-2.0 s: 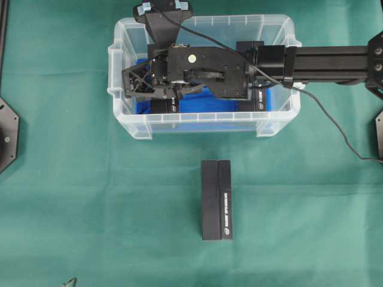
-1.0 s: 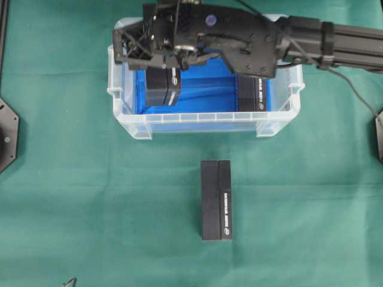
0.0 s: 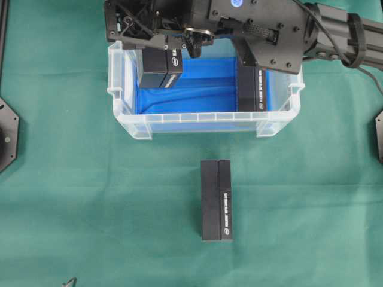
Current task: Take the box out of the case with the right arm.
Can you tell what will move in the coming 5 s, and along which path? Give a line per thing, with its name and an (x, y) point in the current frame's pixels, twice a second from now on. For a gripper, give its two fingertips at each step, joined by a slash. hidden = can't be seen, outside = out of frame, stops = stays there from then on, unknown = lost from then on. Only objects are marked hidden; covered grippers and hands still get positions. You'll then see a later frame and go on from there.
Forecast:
black cardboard box: (160, 33) (160, 35) (160, 36) (160, 36) (160, 36) (160, 36) (158, 47) (154, 94) (158, 150) (160, 168) (161, 175)
black robot gripper: (139, 38)/(182, 36) (139, 39)/(182, 38) (139, 40)/(182, 39) (139, 40)/(182, 39) (139, 40)/(182, 39) (139, 40)/(182, 39) (136, 51)/(180, 50) (130, 96)/(177, 94) (135, 154)/(181, 150) (138, 174)/(183, 168) (139, 179)/(183, 174)

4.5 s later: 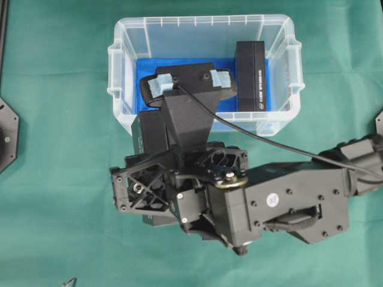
black cardboard box: (160, 168) (161, 175) (162, 181) (164, 188) (165, 194) (166, 199) stops
black robot gripper: (138, 173)/(183, 167) (139, 179)/(183, 174) (141, 184)/(183, 181) (143, 190)/(183, 187) (146, 196)/(183, 193) (147, 200)/(185, 197) (141, 200)/(191, 197) (140, 183)/(195, 179) (175, 181)/(232, 177) (280, 175)/(338, 174) (307, 153)/(363, 150)

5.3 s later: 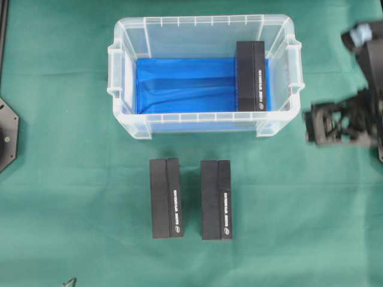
black robot gripper: (305, 126)/(361, 122) (308, 68)/(361, 62) (305, 63)/(358, 58) (281, 63)/(333, 59) (232, 66)/(282, 61) (227, 66)/(278, 61) (223, 66)/(274, 61) (222, 67)/(273, 62) (221, 67)/(272, 62) stops

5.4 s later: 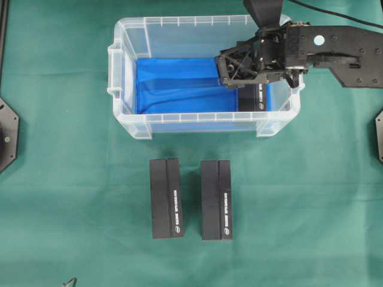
black cardboard box: (251, 78) (248, 78) (247, 79) (248, 79) (251, 71) (254, 58) (258, 46) (262, 35) (264, 34) stops
black robot gripper: (220, 73)/(269, 69) (224, 77)/(266, 73) (229, 80)/(264, 76) (231, 80)/(264, 76) (232, 72)/(267, 68) (235, 60)/(271, 56) (237, 48)/(276, 44) (240, 39)/(282, 35) (241, 38)/(284, 35) stops

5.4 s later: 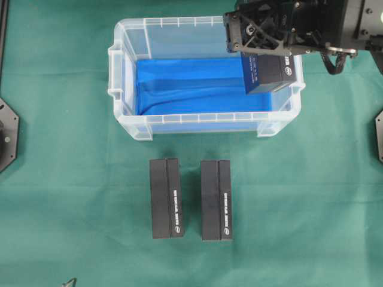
black cardboard box: (266, 37) (264, 52) (281, 111) (294, 168) (301, 202) (300, 202) (274, 206) (279, 208) (278, 204) (278, 201) (278, 200)
black robot gripper: (242, 41)/(285, 38) (240, 58)/(285, 54) (254, 118)/(303, 113) (267, 174)/(316, 168) (274, 206)/(323, 199) (273, 207)/(321, 200) (255, 208)/(292, 204) (261, 208)/(296, 205) (259, 204)/(296, 201) (258, 200)/(298, 197) (259, 194)/(305, 192)

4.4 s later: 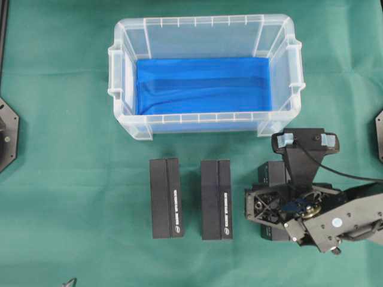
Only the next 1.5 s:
black robot gripper: (258, 201)/(296, 199) (259, 195)/(303, 193) (260, 190)/(310, 187) (260, 184)/(317, 182)

